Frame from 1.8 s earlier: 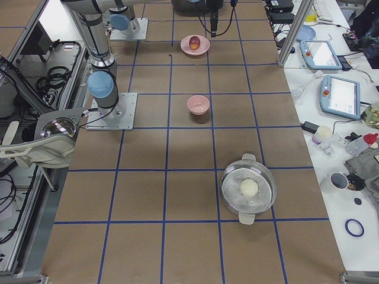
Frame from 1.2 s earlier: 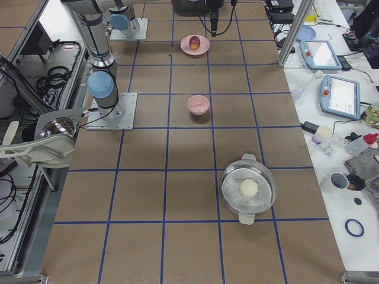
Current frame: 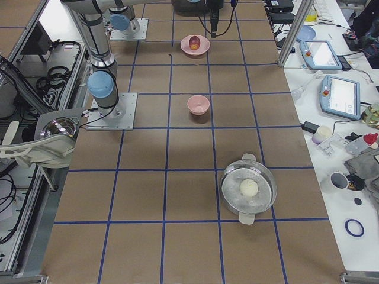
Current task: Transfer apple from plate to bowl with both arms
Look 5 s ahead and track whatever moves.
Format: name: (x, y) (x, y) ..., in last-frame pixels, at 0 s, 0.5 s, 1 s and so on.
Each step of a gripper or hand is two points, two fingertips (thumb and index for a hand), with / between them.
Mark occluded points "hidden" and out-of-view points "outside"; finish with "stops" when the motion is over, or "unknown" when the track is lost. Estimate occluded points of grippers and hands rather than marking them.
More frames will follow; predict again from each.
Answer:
robot's left gripper: outside outside outside outside outside outside outside (202, 3)/(204, 10) (198, 25)/(199, 33) (196, 32)/(197, 40) (196, 34)/(198, 42)
robot's right gripper: (214, 26)/(214, 37) (215, 27)/(214, 38) (214, 27)/(213, 38) (214, 27)/(214, 38) (215, 28)/(214, 39) (215, 29)/(214, 40) (215, 29)/(215, 40) (218, 48)/(219, 60) (213, 81)/(216, 95) (202, 101)/(204, 113) (200, 110)/(201, 116)

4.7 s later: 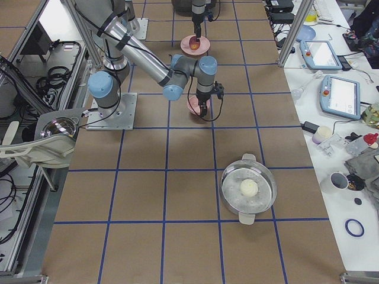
red-yellow apple: (194, 43) hidden hidden hidden hidden hidden hidden (204, 53) (204, 65) (203, 72) (202, 74)
small pink bowl: (198, 105) (200, 98) (202, 90) (204, 83) (203, 77) stops
robot's left gripper: (196, 33)/(198, 41) (196, 35)/(197, 43) (194, 38)/(196, 46) (195, 41)/(196, 46) (200, 33)/(201, 39) (201, 33)/(202, 39) (202, 38)/(204, 43) (204, 51)/(207, 55) (204, 65)/(208, 69) (202, 68)/(207, 73) (202, 65)/(208, 71)
robot's right gripper: (200, 105)/(202, 116) (200, 112)/(200, 115) (202, 110)/(202, 110) (204, 91)/(204, 91) (202, 79)/(201, 80) (205, 74)/(204, 81) (210, 54)/(209, 65) (213, 32)/(212, 42) (217, 28)/(217, 39) stops

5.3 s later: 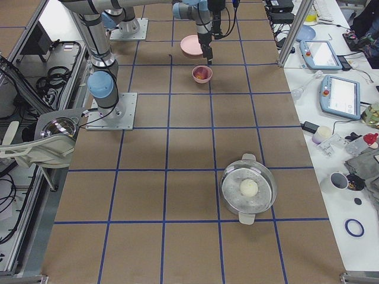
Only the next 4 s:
human hand: outside outside outside outside outside outside outside (355, 24)/(351, 25) (327, 5)/(322, 3)
robot's left gripper: (206, 57)/(210, 63) (208, 34)/(211, 42) (206, 6)/(207, 13) outside outside stops

